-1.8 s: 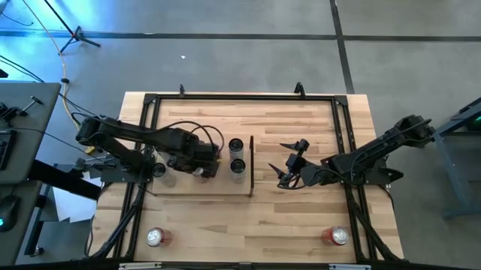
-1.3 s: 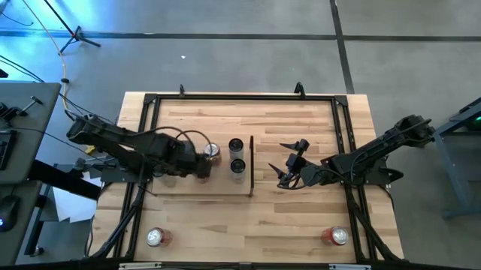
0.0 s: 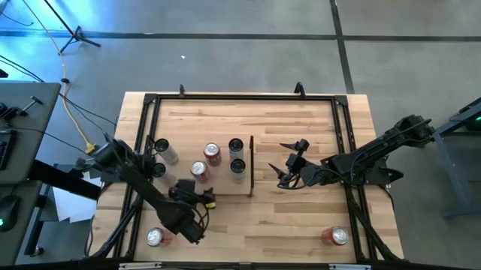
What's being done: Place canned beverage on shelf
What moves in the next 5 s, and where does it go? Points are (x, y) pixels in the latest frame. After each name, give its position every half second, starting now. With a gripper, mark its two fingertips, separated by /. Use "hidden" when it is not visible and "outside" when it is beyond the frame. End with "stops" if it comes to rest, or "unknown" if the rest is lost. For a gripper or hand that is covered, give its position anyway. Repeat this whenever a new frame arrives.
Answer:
robot's left gripper: (195, 186)/(211, 188) (193, 180)/(209, 183) (194, 179)/(210, 182) (196, 178)/(212, 183) (200, 177)/(215, 184) (202, 179)/(216, 188) (201, 189)/(215, 199) (183, 203)/(191, 225) (164, 154)/(168, 174) (160, 170)/(153, 190) (159, 169)/(151, 189)

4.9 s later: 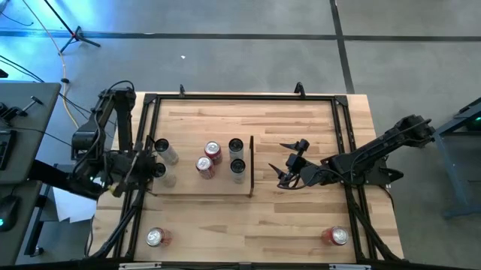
robot's left gripper: (159, 169)/(151, 189) (145, 208)/(128, 228) (133, 250)/(114, 263) (189, 174)/(186, 196) (171, 140)/(169, 159) (176, 138)/(177, 157) (185, 142)/(186, 161) (191, 138)/(189, 155) (185, 125)/(184, 144) (167, 116)/(169, 136) (169, 117)/(171, 136)

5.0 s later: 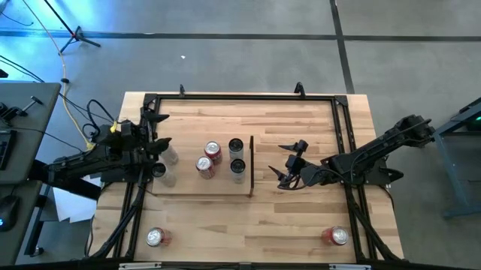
robot's right gripper: (269, 165)/(278, 146) (264, 169)/(272, 152) (252, 177)/(255, 163) (220, 178)/(233, 156) (204, 166)/(220, 147) (202, 170)/(217, 151) (199, 170)/(214, 159) (203, 167)/(216, 155) (209, 163)/(215, 148) (198, 177)/(200, 158) (184, 191)/(183, 170)

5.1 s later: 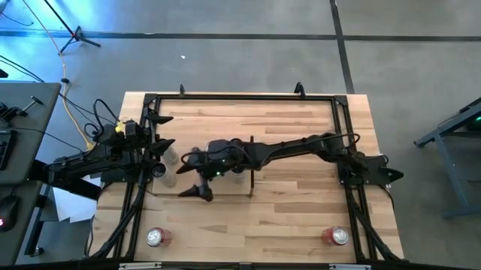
robot's right gripper: (180, 194)/(178, 173) (172, 185)/(169, 163) (172, 174)/(178, 155) (173, 170)/(179, 153) (174, 163)/(179, 147) (177, 167)/(179, 149) (182, 172)/(185, 154) (193, 165)/(200, 148) (204, 176)/(207, 155) (204, 179)/(203, 157) (207, 177)/(202, 156)

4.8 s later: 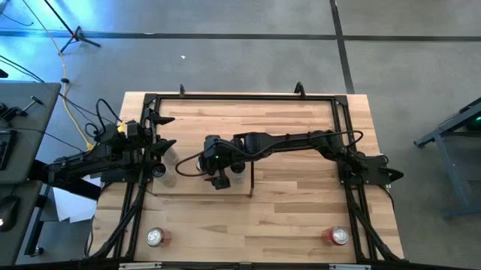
robot's right gripper: (206, 179)/(201, 157) (207, 177)/(202, 156) (206, 177)/(200, 157) (205, 177)/(199, 157) (202, 176)/(196, 155) (203, 171)/(198, 150) (204, 175)/(199, 155) (204, 172)/(200, 155) (200, 170)/(196, 154) stops

